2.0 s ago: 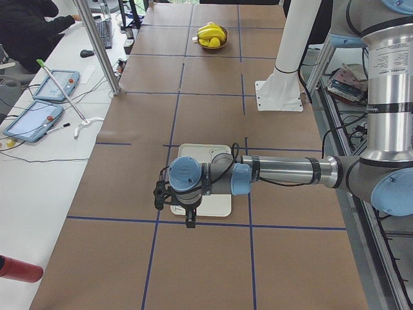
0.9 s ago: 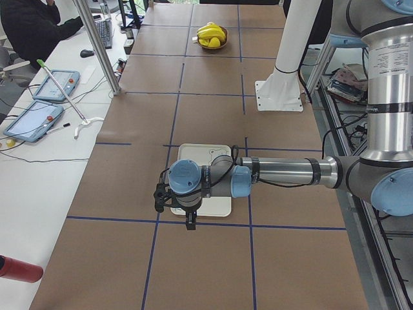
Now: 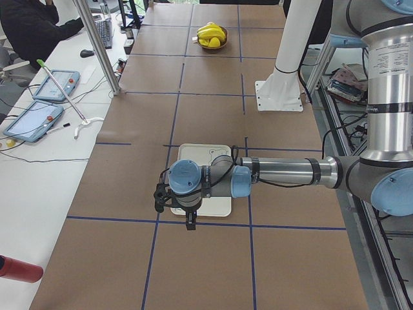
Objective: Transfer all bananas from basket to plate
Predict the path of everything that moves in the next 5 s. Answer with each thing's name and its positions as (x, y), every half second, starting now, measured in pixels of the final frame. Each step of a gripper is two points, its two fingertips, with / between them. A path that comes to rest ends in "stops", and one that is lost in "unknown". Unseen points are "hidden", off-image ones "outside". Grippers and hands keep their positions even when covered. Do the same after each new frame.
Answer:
robot's right gripper: outside outside (195, 7)/(193, 2) (202, 19)/(201, 13) (211, 29)/(210, 22) (214, 35)/(212, 28) (215, 35)/(212, 29) (215, 36)/(213, 31) stops

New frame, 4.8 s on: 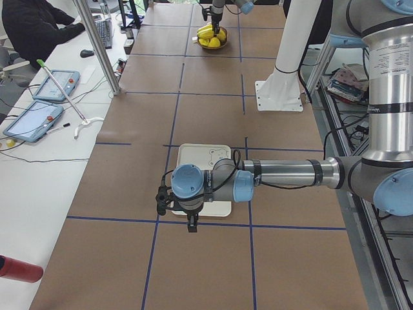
yellow banana: (212, 35) (212, 32) (211, 31) (211, 30) (214, 40) (218, 56) (220, 57) (221, 59) stops
robot's left gripper: (194, 225)/(195, 201) (194, 225)/(194, 201) (193, 224)/(194, 199) (185, 213)/(188, 190) (171, 173)/(173, 152) (172, 127)/(171, 109) (189, 82)/(183, 65) (210, 65)/(205, 48) (218, 62)/(213, 45) (219, 63)/(215, 47) (218, 59)/(215, 49)
robot's right gripper: (215, 37)/(214, 33) (215, 33)/(214, 30) (215, 18)/(214, 15) (214, 20)/(213, 19) (215, 41)/(214, 40) (221, 54)/(221, 54) (223, 56)/(223, 56) stops

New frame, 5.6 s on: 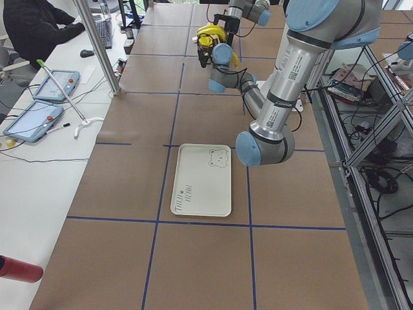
yellow banana: (224, 57) (222, 60) (212, 79) (204, 111) (199, 155) (197, 184) (196, 191) (195, 195) (195, 198) stops
robot's left gripper: (217, 57)/(215, 50) (215, 58)/(214, 52) (205, 76)/(203, 70) (201, 117)/(200, 111) (195, 169)/(193, 164) (191, 185)/(189, 179) (191, 194)/(190, 188) (191, 198)/(189, 182) (186, 179)/(185, 161) (185, 150)/(184, 132) (192, 134)/(190, 117)
robot's right gripper: (226, 56)/(224, 57) (227, 53)/(224, 55) (227, 49)/(224, 52) (222, 47)/(220, 49) (218, 46)/(217, 48) (213, 46)/(213, 47) (212, 47)/(212, 47) (211, 47)/(211, 47) (207, 38)/(207, 36) (211, 27)/(210, 23) (216, 28)/(215, 23)

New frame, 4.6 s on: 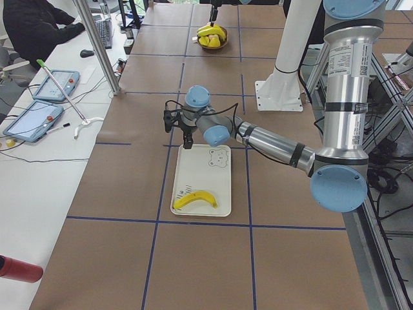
bright yellow banana: (211, 34) (211, 34) (211, 34) (211, 34) (211, 34) (211, 33) (212, 33) (213, 28) (213, 33) (212, 45) (211, 58)
robot's left gripper: (186, 147)/(184, 130) (193, 133)/(191, 116) (193, 132)/(192, 115) (193, 132)/(192, 115) (193, 132)/(192, 116) (193, 132)/(192, 115) (194, 132)/(192, 116) (193, 132)/(192, 115) (193, 130)/(192, 114) (194, 113)/(192, 97) (199, 84)/(195, 67)
robot's right gripper: (212, 27)/(211, 23) (216, 28)/(215, 23) (217, 30)/(216, 25) (217, 31)/(216, 26) (218, 32)/(217, 28) (218, 33)/(217, 29) (218, 33)/(218, 31) (218, 29)/(218, 27) (217, 19)/(216, 18) (210, 33)/(209, 33) (216, 56)/(215, 56)

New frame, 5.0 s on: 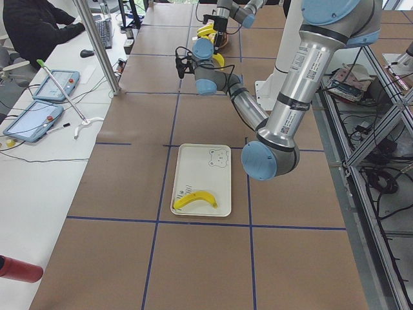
bright yellow banana: (211, 57) (213, 59) (214, 60) (216, 62) (217, 62) (212, 73) (206, 94) (200, 132) (195, 169) (195, 175) (195, 181)
robot's left gripper: (199, 84)/(195, 68) (211, 71)/(207, 55) (212, 70)/(208, 54) (211, 69)/(208, 56) (211, 65)/(209, 59) (210, 67)/(208, 61) (200, 95)/(199, 90) (197, 140)/(195, 135) (189, 173)/(188, 167) (188, 183)/(187, 177) (189, 183)/(187, 178)
robot's right gripper: (216, 55)/(215, 56) (220, 61)/(219, 61) (221, 60)/(220, 61) (222, 60)/(221, 60) (223, 60)/(221, 61) (224, 56)/(221, 57) (221, 51)/(219, 52) (215, 49)/(214, 47) (214, 46)/(213, 44) (215, 42)/(215, 39) (215, 42)/(214, 39)

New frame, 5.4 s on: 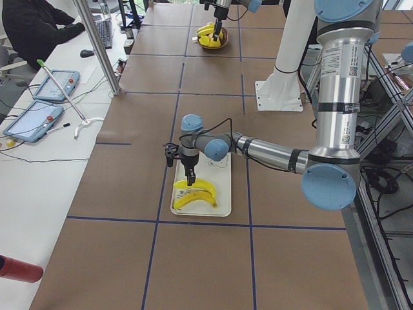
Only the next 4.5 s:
robot's left gripper: (190, 185)/(188, 177) (189, 180)/(186, 165) (188, 138)/(186, 122) (197, 107)/(194, 92) (200, 101)/(196, 86) (201, 98)/(197, 83) stops
robot's right gripper: (215, 42)/(214, 39) (214, 40)/(213, 37) (213, 32)/(211, 27) (213, 17)/(210, 12) (211, 14)/(209, 10) (216, 21)/(214, 17) (219, 25)/(217, 21) (219, 28)/(217, 24) stops

